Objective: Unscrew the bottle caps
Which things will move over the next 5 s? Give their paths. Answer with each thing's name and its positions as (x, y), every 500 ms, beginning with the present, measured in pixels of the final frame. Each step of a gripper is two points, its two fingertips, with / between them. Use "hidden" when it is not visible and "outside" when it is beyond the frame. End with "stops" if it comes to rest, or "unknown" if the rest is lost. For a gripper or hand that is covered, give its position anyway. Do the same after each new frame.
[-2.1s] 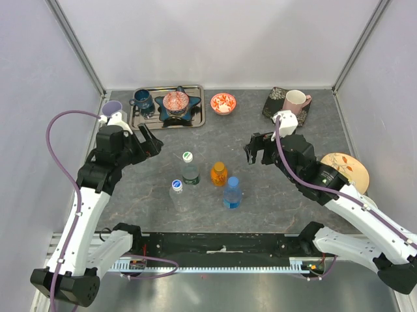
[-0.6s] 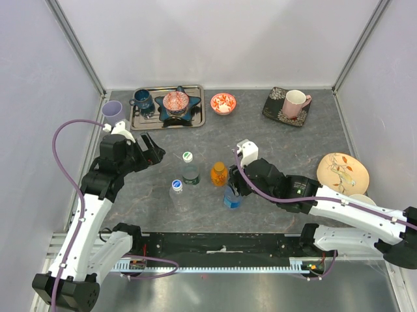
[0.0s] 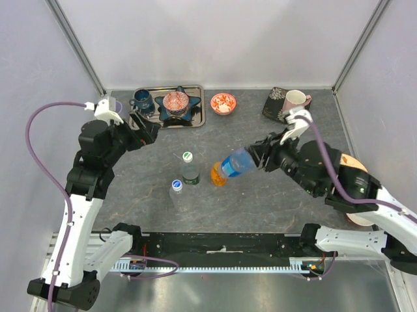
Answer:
clear water bottle with blue label: (237, 163) (227, 132) (213, 132) (203, 137) (203, 139) (216, 141) (218, 130) (216, 128) (216, 129) (215, 130) (215, 134)
blue bottle cap: hidden hidden hidden (229, 109) (230, 112) (244, 115) (241, 101) (237, 98) (236, 100) (235, 101) (235, 104)
robot's left gripper: (139, 130)/(159, 124) (196, 102)/(205, 116) (202, 113)/(208, 132) (219, 124)/(224, 142) (218, 129)/(221, 143) (226, 131)/(234, 147) (220, 114)/(235, 127) (219, 112)/(234, 125) (219, 114)/(234, 127) (218, 115)/(233, 128) (219, 119)/(233, 133)
robot's right gripper: (246, 146)/(255, 142) (245, 106)/(253, 106) (228, 105)/(232, 105) (223, 107)/(227, 107) (222, 109)/(226, 109) (237, 92)/(250, 93) (245, 85)/(258, 89) (232, 92)/(245, 94) (234, 92)/(244, 93) (235, 94)/(240, 95) (233, 100)/(238, 100)

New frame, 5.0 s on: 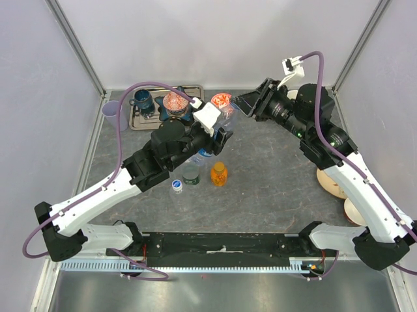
clear water bottle with blue label: (214, 133) (214, 150) (212, 163) (212, 164) (214, 161) (221, 149) (218, 139) (216, 138) (216, 140) (217, 144) (216, 158)
blue bottle cap: (235, 103) (238, 121) (237, 136) (237, 140) (239, 134) (243, 120) (236, 109) (234, 109) (235, 111) (236, 117) (240, 137)
robot's left gripper: (218, 119)/(233, 132) (230, 136)/(234, 153) (231, 159)/(221, 175) (230, 160)/(221, 176) (232, 154)/(226, 170) (233, 136)/(239, 152) (221, 122)/(235, 137) (218, 120)/(233, 134) (217, 122)/(233, 136) (220, 126)/(234, 141) (230, 146)/(230, 166)
robot's right gripper: (233, 99)/(238, 100) (235, 118)/(239, 113) (234, 145)/(233, 135) (232, 148)/(231, 135) (226, 146)/(227, 124) (233, 104)/(245, 95) (232, 99)/(250, 98) (229, 100)/(244, 100) (232, 102)/(238, 102) (234, 108)/(239, 107) (235, 131)/(237, 124)

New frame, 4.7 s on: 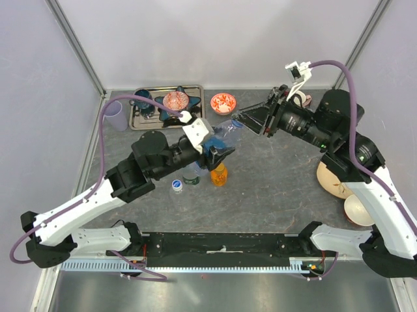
clear water bottle with blue label: (218, 148) (215, 164) (205, 169) (188, 163) (173, 158) (174, 160) (175, 161) (185, 157) (204, 155) (210, 157) (212, 157)
blue bottle cap: (238, 122) (241, 144) hidden hidden hidden hidden (250, 191) stops
robot's left gripper: (224, 131)/(235, 148) (232, 155)/(226, 174) (231, 165)/(220, 183) (210, 145)/(211, 164) (182, 141)/(190, 158) (181, 144)/(190, 160) (183, 144)/(191, 160) (193, 142)/(202, 156) (218, 144)/(224, 158) (224, 144)/(229, 159) (224, 142)/(231, 160)
robot's right gripper: (234, 115)/(238, 112) (236, 141)/(236, 133) (244, 161)/(241, 151) (266, 118)/(272, 117) (255, 184)/(261, 184) (251, 188)/(257, 188) (244, 189)/(259, 189) (245, 117)/(267, 118) (234, 120)/(249, 113) (226, 128)/(239, 122) (231, 130)/(236, 127)

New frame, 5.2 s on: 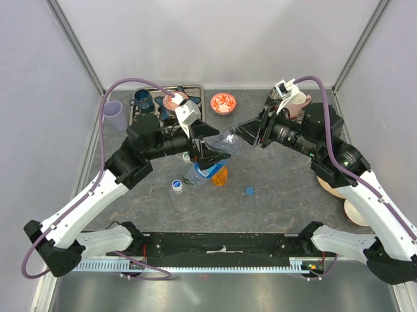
clear water bottle with blue label: (214, 157) (267, 106) (281, 123) (280, 122) (279, 123) (279, 123) (279, 123) hidden (280, 123) stops
robot's left gripper: (220, 132)/(230, 153) (176, 115)/(197, 135) (162, 137)/(182, 154) (160, 145)/(180, 159) (163, 146)/(183, 160) (164, 146)/(184, 160) (166, 146)/(185, 160) (166, 146)/(186, 160) (162, 150)/(182, 160) (162, 151)/(182, 161) (161, 153)/(181, 163)
robot's right gripper: (233, 128)/(239, 125) (282, 88)/(292, 90) (289, 107)/(297, 108) (290, 106)/(297, 108) (287, 108)/(294, 111) (282, 110)/(294, 114) (277, 106)/(295, 112) (279, 101)/(301, 109) (221, 168)/(241, 160) (213, 171)/(233, 164) (215, 167)/(226, 163)

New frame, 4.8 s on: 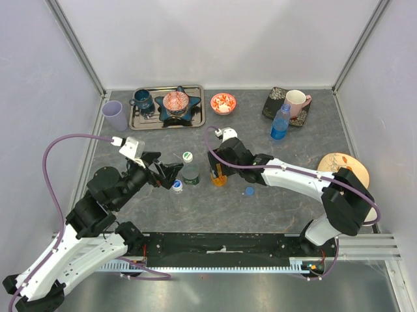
small orange juice bottle: (219, 174) (225, 162) (227, 157) (220, 163) (216, 161) (214, 162) (217, 155) (216, 148) (215, 146) (215, 147) (213, 156)
robot's left gripper: (162, 153)/(182, 162) (160, 154)/(181, 163) (173, 137)/(193, 149) (221, 152)/(223, 175) (223, 155)/(225, 177) (223, 159)/(224, 175) (220, 150)/(227, 166) (214, 142)/(228, 157) (210, 138)/(225, 152) (211, 139)/(225, 153) (216, 148)/(226, 165)
robot's right gripper: (213, 170)/(231, 163) (218, 164)/(227, 161) (231, 144)/(240, 141) (225, 156)/(231, 151) (218, 151)/(224, 146) (215, 151)/(221, 145) (220, 134)/(235, 126) (216, 125)/(234, 124) (216, 129)/(230, 128) (218, 131)/(226, 130) (219, 142)/(225, 138)

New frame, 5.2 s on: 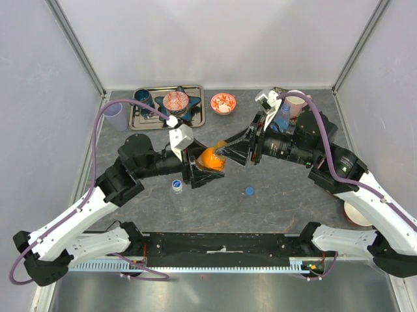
small orange juice bottle: (212, 161) (212, 171) (212, 179) (214, 172) (216, 163) (219, 153) (214, 145) (213, 144) (214, 146) (215, 147) (215, 164)
robot's left gripper: (220, 156)/(224, 174) (227, 176)/(219, 194) (226, 179)/(218, 196) (227, 172)/(222, 190) (226, 167)/(224, 185) (224, 149)/(233, 166) (212, 137)/(227, 151) (211, 136)/(226, 151) (210, 138)/(225, 152) (212, 140)/(226, 154) (224, 158)/(230, 178)
robot's right gripper: (218, 150)/(223, 142) (221, 172)/(220, 158) (221, 173)/(220, 160) (221, 168)/(223, 152) (219, 155)/(229, 132) (213, 122)/(232, 115) (213, 126)/(233, 123) (213, 129)/(230, 126) (215, 128)/(225, 127) (216, 131)/(225, 129) (221, 152)/(226, 143)

